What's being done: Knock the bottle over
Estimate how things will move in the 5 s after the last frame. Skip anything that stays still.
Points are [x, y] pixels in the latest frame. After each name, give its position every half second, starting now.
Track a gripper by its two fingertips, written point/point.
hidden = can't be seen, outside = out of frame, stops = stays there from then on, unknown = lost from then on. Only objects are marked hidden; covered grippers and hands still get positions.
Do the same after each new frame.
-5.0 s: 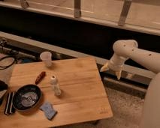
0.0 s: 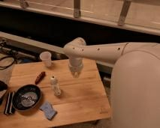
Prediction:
robot's right gripper: [75, 77]/[78, 77] [72, 79]/[75, 79] [68, 81]/[71, 80] [66, 82]/[69, 82] [64, 84]/[67, 83] [61, 84]/[64, 83] [58, 83]/[61, 82] [58, 81]/[61, 80] [57, 79]/[60, 78] [57, 77]/[60, 76] [57, 75]/[59, 73]

